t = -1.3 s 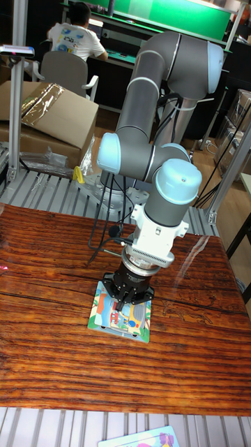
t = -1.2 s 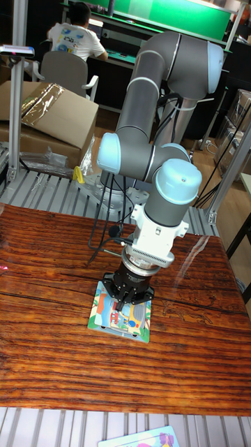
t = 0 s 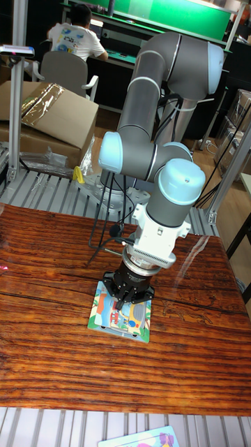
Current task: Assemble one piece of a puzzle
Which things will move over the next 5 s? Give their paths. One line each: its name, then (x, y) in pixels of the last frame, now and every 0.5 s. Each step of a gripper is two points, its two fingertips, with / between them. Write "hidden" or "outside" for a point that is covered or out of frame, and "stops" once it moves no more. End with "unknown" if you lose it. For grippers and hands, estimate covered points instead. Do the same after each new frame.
black two-finger gripper: (117, 309)/(120, 310) (117, 311)/(120, 312) (118, 314)/(121, 314) (117, 316)/(121, 317) (117, 318)/(121, 319) (118, 318)/(121, 319) (118, 318)/(121, 319) (118, 318)/(121, 319) (118, 318)/(121, 319) (117, 315)/(120, 316) (117, 318)/(121, 318)

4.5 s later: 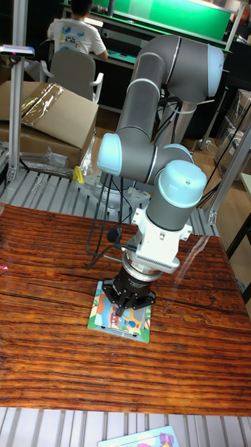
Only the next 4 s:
black two-finger gripper: (117, 315)/(120, 316) (117, 318)/(121, 318) (118, 320)/(121, 321) (118, 322)/(122, 323) (118, 321)/(121, 321) (117, 319)/(120, 319) (115, 316)/(118, 316) (105, 309)/(108, 310) (95, 302)/(98, 303)

